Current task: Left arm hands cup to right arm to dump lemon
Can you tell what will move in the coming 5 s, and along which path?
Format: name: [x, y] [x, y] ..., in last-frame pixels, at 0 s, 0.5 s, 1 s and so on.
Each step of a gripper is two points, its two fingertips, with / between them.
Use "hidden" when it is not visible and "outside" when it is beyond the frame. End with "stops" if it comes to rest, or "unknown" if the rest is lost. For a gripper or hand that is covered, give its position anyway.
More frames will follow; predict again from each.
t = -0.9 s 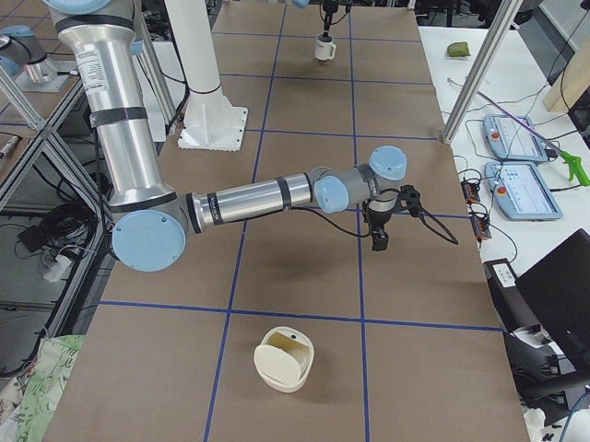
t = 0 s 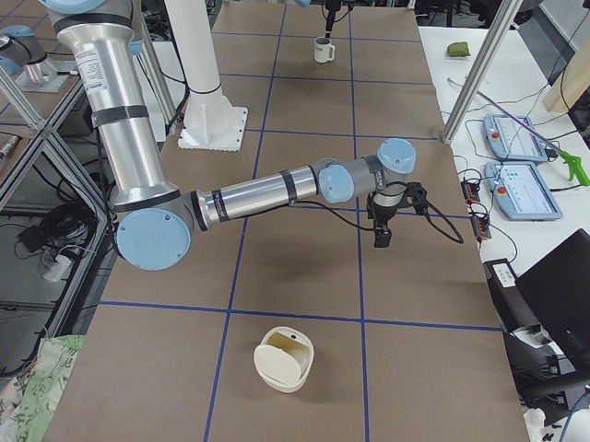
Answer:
robot's left gripper: [325, 39]/[323, 45] [336, 17]/[334, 24] [337, 7]/[337, 14] [339, 4]/[339, 12] [343, 2]/[343, 9] outside/[341, 7] [341, 0]/[339, 7] outside/[338, 7] outside/[336, 6] stops
robot's right gripper: [371, 220]/[377, 245] [370, 229]/[376, 257] [359, 243]/[363, 273] [350, 251]/[353, 282] [351, 251]/[354, 282] [348, 250]/[351, 280] [344, 251]/[347, 282] [339, 245]/[343, 276] [335, 241]/[337, 272] [328, 243]/[330, 274] [327, 251]/[328, 282]

